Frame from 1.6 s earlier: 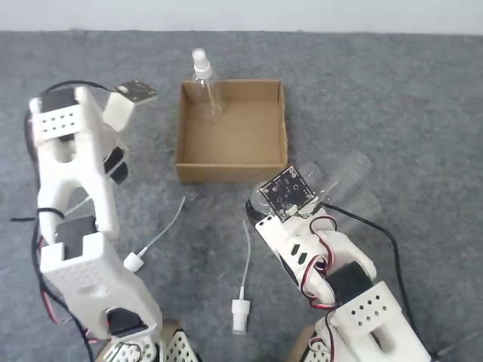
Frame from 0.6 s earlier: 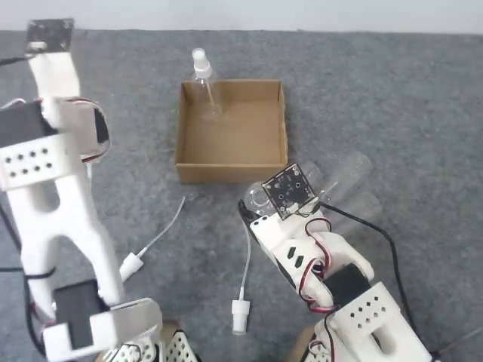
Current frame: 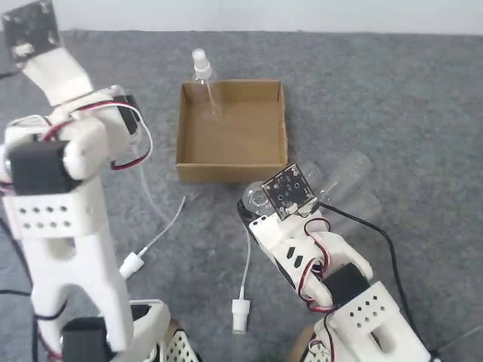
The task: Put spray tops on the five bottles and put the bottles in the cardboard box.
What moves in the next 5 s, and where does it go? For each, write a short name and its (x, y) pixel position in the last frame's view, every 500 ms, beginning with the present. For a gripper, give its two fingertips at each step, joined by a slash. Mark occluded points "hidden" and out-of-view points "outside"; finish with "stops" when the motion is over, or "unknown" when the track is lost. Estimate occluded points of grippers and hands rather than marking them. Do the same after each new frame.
white spray top with tube: (139, 148) (170, 137) (201, 126) (210, 124) (211, 134) (221, 147) (234, 155) (241, 160) (260, 173) (305, 117) (326, 134)
left gripper: (118, 98)/(133, 98) (149, 85)/(165, 84) (179, 72)/(196, 69) (189, 76)/(210, 75) (188, 98)/(213, 98) (204, 116)/(229, 120) (226, 126)/(248, 135) (237, 131)/(259, 142) (263, 148)/(282, 163) (235, 157)/(246, 164) (220, 158)/(228, 162)

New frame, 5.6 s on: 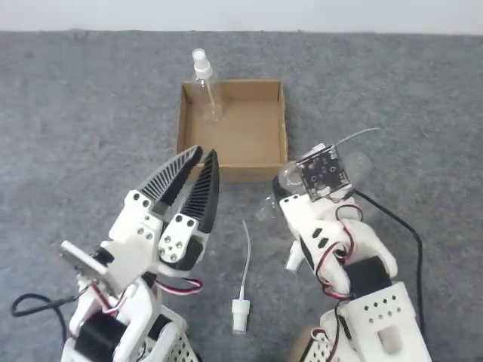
white spray top with tube: (305, 238) (305, 238) (305, 238) (305, 238) (305, 238) hidden (244, 236) (210, 218) (177, 207) (168, 214) (171, 212)
clear plastic bottle: (294, 179) (323, 171) (352, 163) (368, 159) (371, 158) (371, 158) (371, 158) (368, 155) (359, 154) (341, 157) (329, 159)
left gripper: (200, 147)/(214, 150) (227, 173)/(240, 180) (254, 200)/(267, 210) (280, 239)/(295, 252) (290, 251)/(303, 260) (272, 254)/(283, 262) (220, 245)/(227, 259) (172, 219)/(174, 236) (137, 196)/(140, 212) (127, 188)/(140, 201) (123, 192)/(148, 194)
right gripper: (275, 177)/(309, 161) (305, 168)/(340, 157) (334, 158)/(371, 153) (349, 153)/(386, 152) (352, 152)/(389, 152) (352, 152)/(389, 152) (352, 152)/(389, 152) (350, 149)/(387, 149) (341, 148)/(377, 147) (322, 153)/(358, 147) (309, 156)/(345, 148)

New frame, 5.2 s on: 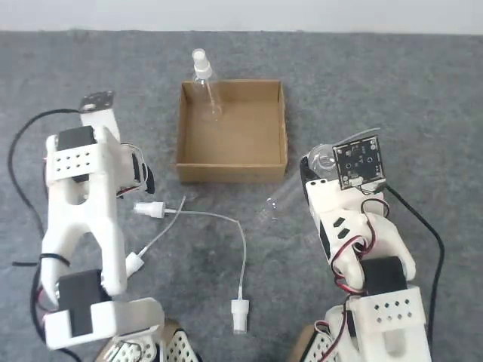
white spray top with tube: (172, 211) (172, 211) (174, 213) (173, 222) (166, 205) (159, 187) (133, 178) (113, 176) (106, 178) (105, 176) (116, 170)
clear plastic bottle: (324, 160) (324, 160) (324, 160) (324, 160) (308, 171) (293, 182) (260, 209) (236, 229) (224, 222) (224, 216) (233, 212)
left gripper: (121, 193)/(152, 192) (133, 216)/(155, 195) (143, 215)/(156, 201) (146, 212)/(157, 201) (138, 186)/(149, 176) (129, 160)/(142, 152) (92, 158)/(103, 148) (71, 162)/(80, 151) (64, 167)/(74, 156) (63, 165)/(73, 154) (74, 156)/(85, 145)
right gripper: (304, 158)/(340, 149) (304, 158)/(340, 149) (304, 158)/(340, 149) (304, 158)/(340, 149) (288, 170)/(323, 156) (272, 183)/(306, 164) (241, 215)/(270, 191) (219, 242)/(245, 214) (209, 237)/(232, 208) (209, 230)/(232, 201) (217, 227)/(241, 197)

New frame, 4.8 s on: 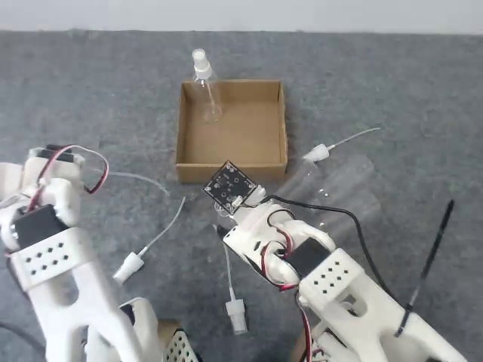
white spray top with tube: (103, 173) (134, 165) (165, 157) (171, 155) (176, 153) (181, 151) (185, 167) (202, 180) (217, 186) (228, 193) (235, 197)
clear plastic bottle: (232, 212) (234, 213) (235, 213) (237, 213) (239, 212) (241, 211) (241, 211) (241, 211) (241, 211) (243, 211) (245, 210)
left gripper: (61, 162)/(71, 151) (94, 146)/(106, 136) (128, 129)/(141, 121) (133, 126)/(147, 118) (139, 124)/(153, 116) (145, 121)/(159, 114) (152, 140)/(166, 133) (174, 159)/(189, 151) (197, 171)/(212, 166) (215, 182)/(230, 185) (227, 189)/(242, 198)
right gripper: (217, 226)/(241, 197) (219, 227)/(243, 198) (221, 228)/(244, 198) (223, 227)/(246, 197) (224, 225)/(248, 196) (226, 224)/(250, 195) (226, 224)/(250, 195) (226, 224)/(250, 195) (226, 224)/(250, 195) (228, 223)/(252, 195) (230, 221)/(255, 193)

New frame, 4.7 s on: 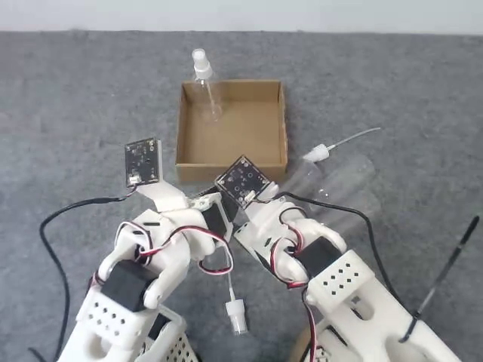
white spray top with tube: (233, 197) (236, 197) (236, 198) (236, 198) (237, 197) (236, 198) (238, 199) (245, 205) stops
left gripper: (223, 187)/(238, 193) (229, 190)/(245, 202) (232, 194)/(250, 208) (225, 195)/(252, 210) (207, 195)/(247, 202) (186, 186)/(230, 184) (175, 177)/(219, 169) (196, 184)/(237, 191) (192, 184)/(234, 191) (168, 184)/(214, 179) (116, 188)/(161, 170)

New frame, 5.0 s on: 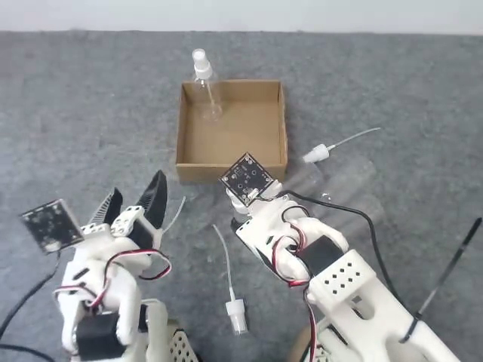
white spray top with tube: (241, 204) (241, 204) (245, 196) (246, 179) (226, 145) (196, 118) (188, 109) (187, 113) (189, 105) (192, 100) (192, 99)
clear plastic bottle: (247, 210) (247, 210) (249, 203) (247, 183) (228, 150) (201, 128) (195, 121) (193, 123) (194, 118) stops
left gripper: (116, 188)/(161, 170) (112, 194)/(119, 192) (124, 191)/(130, 191) (142, 189)/(148, 189) stops
right gripper: (232, 219)/(257, 192) (232, 219)/(257, 192) (229, 205)/(260, 182) (222, 180)/(255, 154) (205, 150)/(236, 123) (185, 134)/(212, 110) (176, 123)/(206, 103) (172, 120)/(204, 105) (173, 113)/(207, 103) (176, 112)/(211, 102) (177, 112)/(211, 101)

